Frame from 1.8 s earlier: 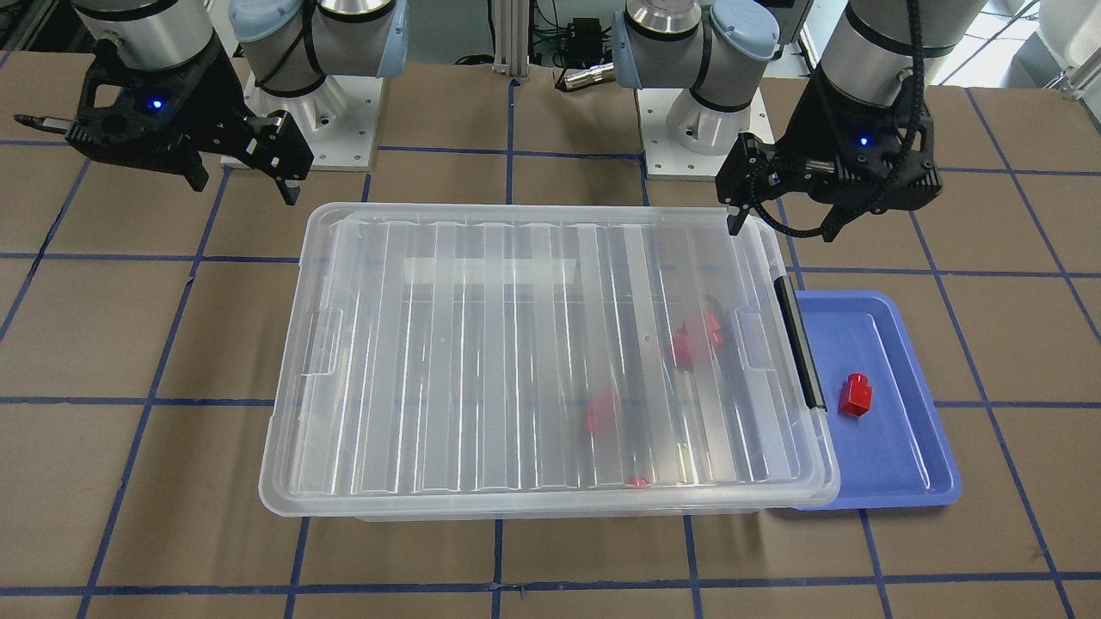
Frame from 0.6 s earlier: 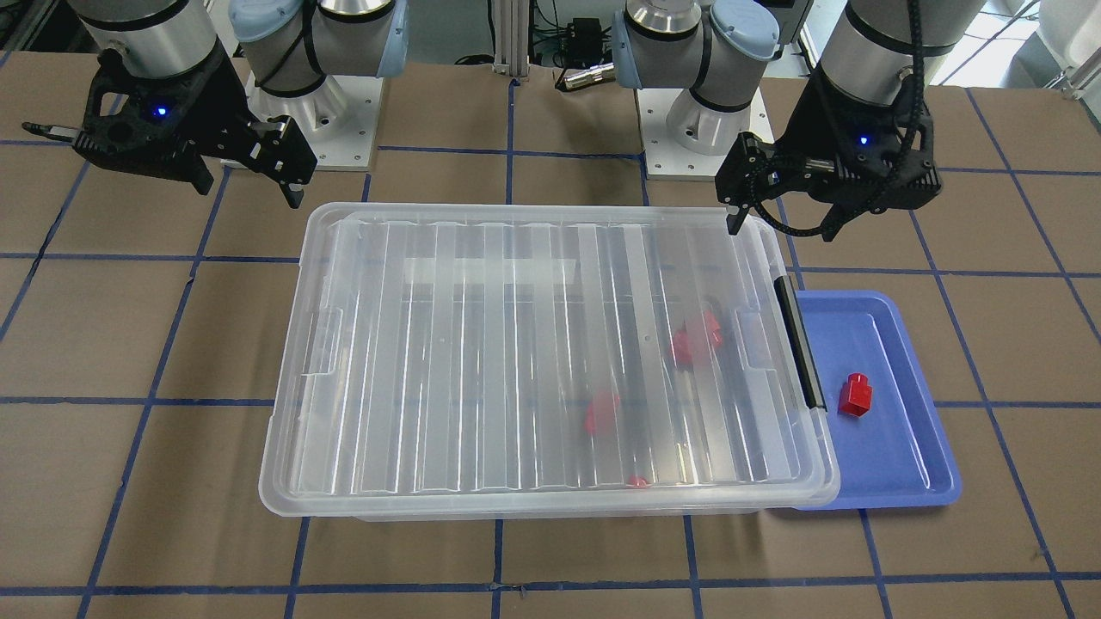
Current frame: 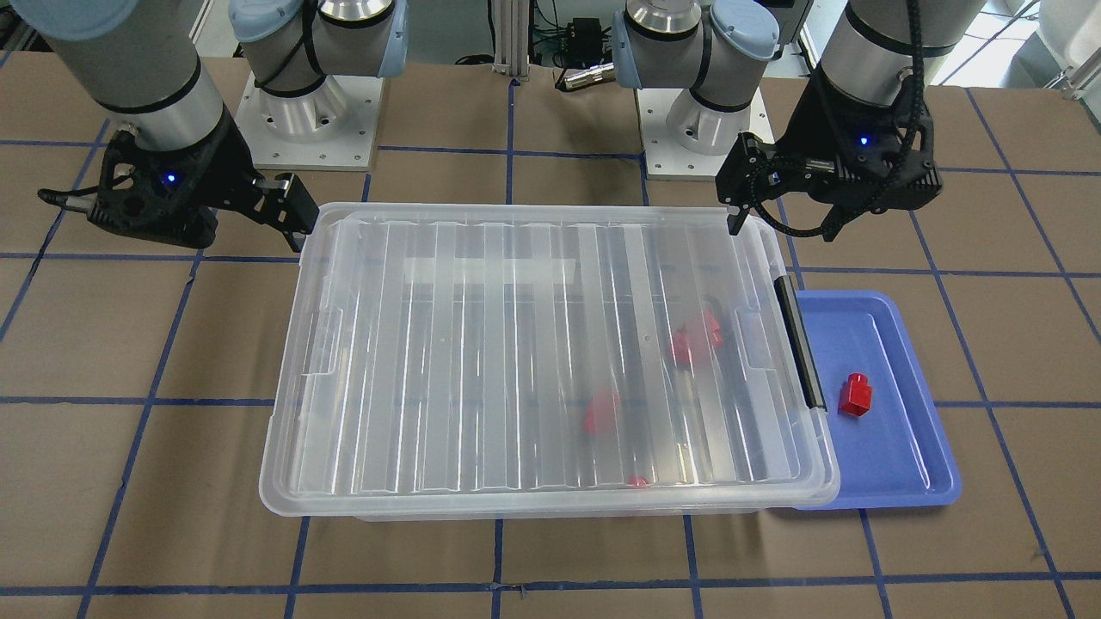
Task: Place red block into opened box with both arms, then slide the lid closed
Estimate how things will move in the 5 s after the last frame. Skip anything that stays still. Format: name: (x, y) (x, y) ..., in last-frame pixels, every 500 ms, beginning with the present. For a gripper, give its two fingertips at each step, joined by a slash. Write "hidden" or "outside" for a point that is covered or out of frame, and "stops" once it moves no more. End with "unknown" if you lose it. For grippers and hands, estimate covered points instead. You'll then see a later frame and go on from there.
clear plastic lid: (545, 354) (545, 354) (545, 354) (529, 354) (507, 354) (486, 354) (450, 353) (397, 351) (365, 349) (339, 346) (324, 344)
robot's left gripper: (820, 236)/(734, 230) (820, 237)/(735, 231) (820, 236)/(735, 230) (818, 234)/(733, 227) (818, 238)/(733, 231) (818, 240)/(733, 234) (816, 239)/(732, 233) (818, 235)/(733, 228) (831, 231)/(745, 229) (819, 241)/(735, 235) (867, 262)/(791, 259)
robot's right gripper: (296, 239)/(216, 225) (302, 301)/(225, 287) (306, 325)/(231, 311) (309, 335)/(236, 322) (302, 340)/(229, 326) (262, 342)/(189, 330) (213, 341)/(136, 332) (163, 335)/(84, 331) (122, 328)/(39, 328) (104, 327)/(20, 329) (87, 323)/(3, 325)

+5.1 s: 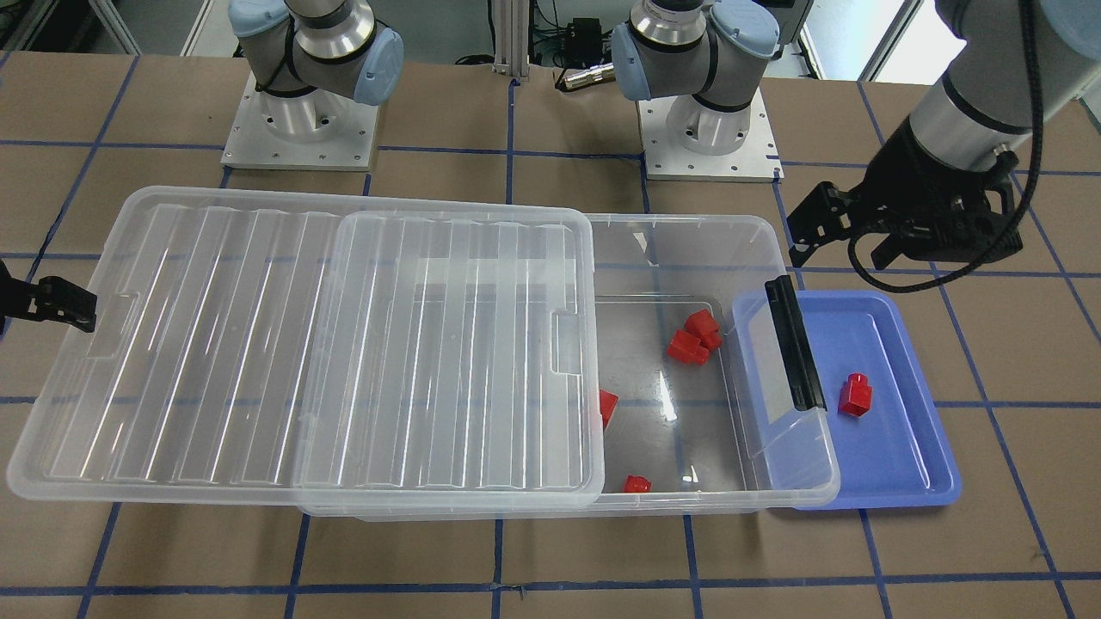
red block: (855, 395) (855, 395) (855, 395) (855, 395) (855, 395) (855, 396) (864, 399) (870, 393) (869, 373) (796, 364) (736, 373)
robot's left gripper: (877, 273)/(804, 272) (926, 316)/(860, 306) (923, 369)/(861, 352) (911, 378)/(853, 363) (893, 388)/(836, 375) (877, 395)/(828, 381) (863, 394)/(842, 388) (903, 395)/(879, 388) (888, 370)/(860, 363) (807, 353)/(777, 349) (745, 372)/(718, 368)
robot's right gripper: (86, 322)/(2, 324) (79, 319)/outside (68, 289)/outside (68, 225)/outside (73, 227)/outside (74, 228)/outside (81, 229)/outside stops

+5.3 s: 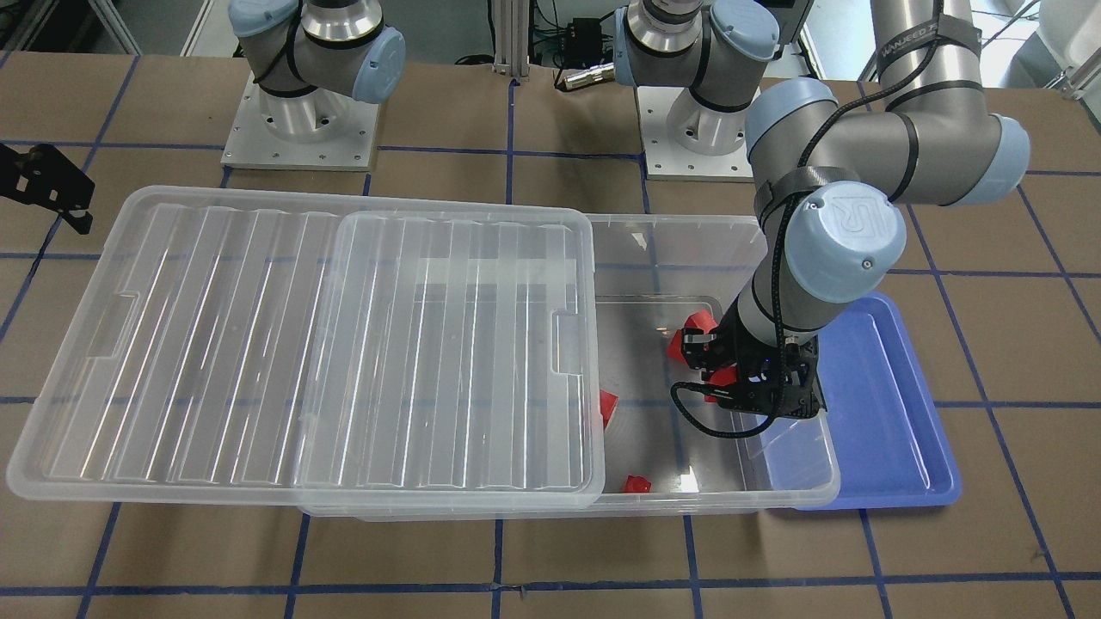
red block: (721, 382) (703, 387) (689, 389) (680, 387) (671, 395) stops
robot's left gripper: (731, 377)/(705, 374) (715, 386)/(690, 383) (701, 383)/(677, 382) (692, 381)/(670, 379) (697, 389)/(661, 386) (722, 377)/(661, 372) (769, 303)/(691, 297) (800, 230)/(715, 223) stops
robot's right gripper: (83, 227)/outside (84, 227)/outside (85, 227)/outside (84, 227)/outside (83, 228)/outside (83, 228)/outside (85, 230)/outside (83, 237)/outside (60, 257)/outside (57, 282)/outside (59, 303)/outside

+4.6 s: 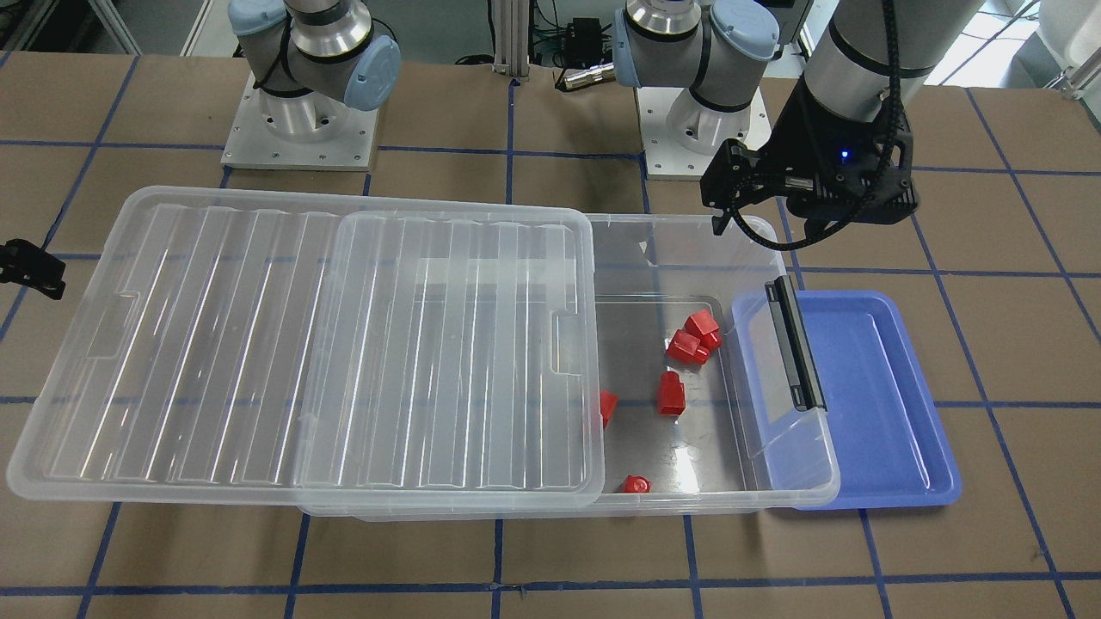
clear plastic lid: (320, 344) (320, 344) (321, 344) (341, 345) (375, 348) (414, 350) (452, 351) (489, 352) (517, 352) (534, 352) (537, 352)
robot's right gripper: (56, 288)/outside (61, 303)/outside (78, 307)/(0, 295) (99, 308)/(21, 298) (132, 314)/(54, 304) (174, 319)/(96, 308) (205, 321)/(127, 310) (234, 322)/(158, 310) (262, 322)/(186, 311) (282, 320)/(205, 311) (276, 318)/(198, 308)

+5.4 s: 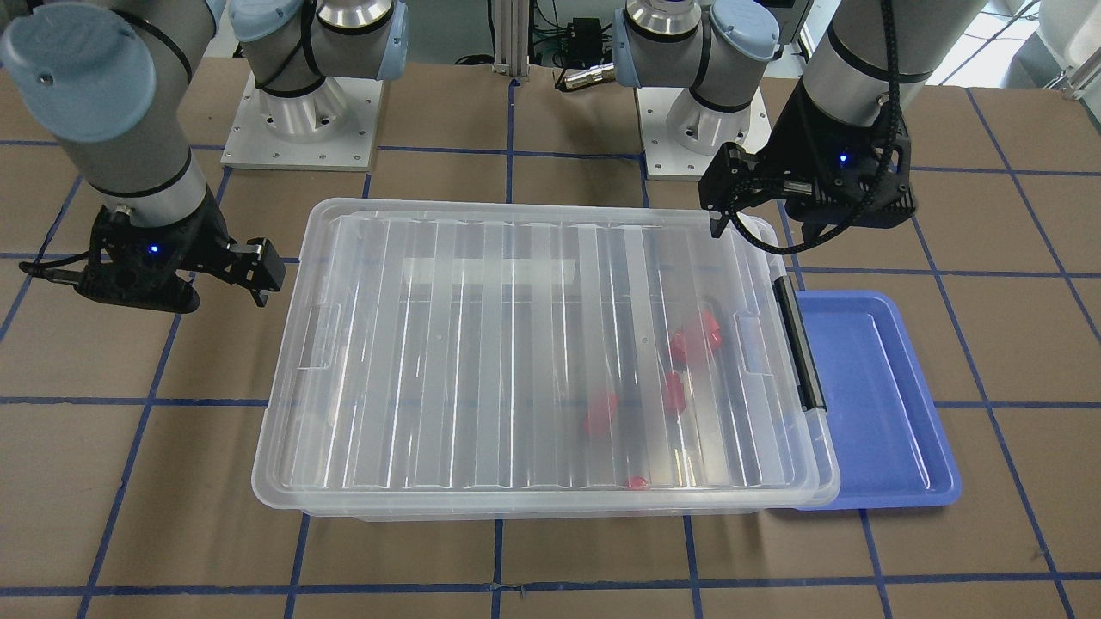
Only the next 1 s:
robot's right gripper: (256, 293)/(173, 282) (257, 233)/(172, 219) (273, 191)/(190, 180)

